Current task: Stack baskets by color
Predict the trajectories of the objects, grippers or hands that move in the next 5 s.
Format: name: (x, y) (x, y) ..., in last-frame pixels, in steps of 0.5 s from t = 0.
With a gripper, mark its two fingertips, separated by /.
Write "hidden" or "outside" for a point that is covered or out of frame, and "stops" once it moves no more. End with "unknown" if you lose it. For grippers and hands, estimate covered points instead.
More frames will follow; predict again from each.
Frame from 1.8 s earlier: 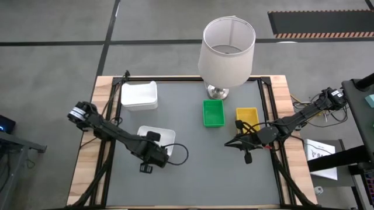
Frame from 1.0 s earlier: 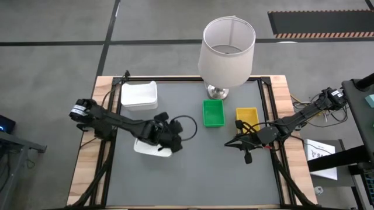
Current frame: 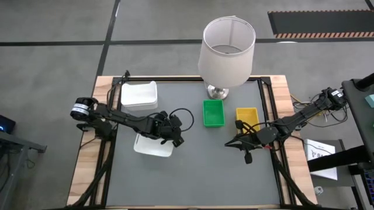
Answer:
robot's left gripper: (179, 126)/(179, 126) (179, 131)/(180, 131) (179, 142)/(179, 142) (175, 157)/(175, 157) (168, 165)/(168, 165) (171, 160)/(171, 160) (157, 140)/(157, 140) (162, 137)/(162, 137) (167, 133)/(174, 131) (163, 130)/(172, 129) (159, 132)/(168, 132)

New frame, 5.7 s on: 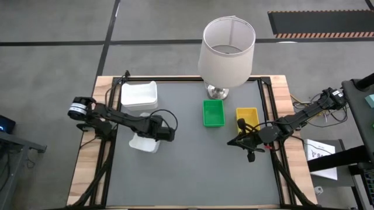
white plastic basket: (147, 132) (153, 121) (146, 99) (138, 89) (137, 88) (137, 89) (138, 89) (139, 92) (141, 97) (141, 96) (138, 90)
robot's left gripper: (162, 133)/(162, 133) (163, 130)/(163, 130) (152, 112)/(152, 112) (142, 101)/(142, 101) (141, 99)/(141, 99) (143, 101)/(143, 101) (143, 99)/(143, 99) (142, 98)/(143, 101) (156, 103)/(156, 107) (146, 110)/(146, 110) (145, 108)/(145, 108)

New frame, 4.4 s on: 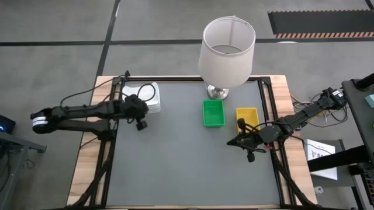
white plastic basket: (141, 97) (139, 91) (137, 86) stops
stack of white baskets: (141, 99) (139, 93) (137, 89) stops
robot's left gripper: (147, 111)/(147, 112) (141, 107)/(141, 108) (152, 94)/(153, 95) (172, 118)/(172, 119) (163, 137)/(163, 137) (154, 128)/(154, 129) (151, 124)/(151, 125) (153, 125)/(153, 126) (155, 127)/(155, 127) (156, 129)/(156, 129) (157, 132)/(157, 132)
robot's right gripper: (227, 144)/(227, 144) (227, 143)/(227, 143) (227, 143)/(227, 143) (227, 144)/(227, 144) (220, 135)/(220, 135) (225, 126)/(225, 126) (235, 121)/(235, 121) (241, 123)/(241, 123) (238, 126)/(238, 126) stops

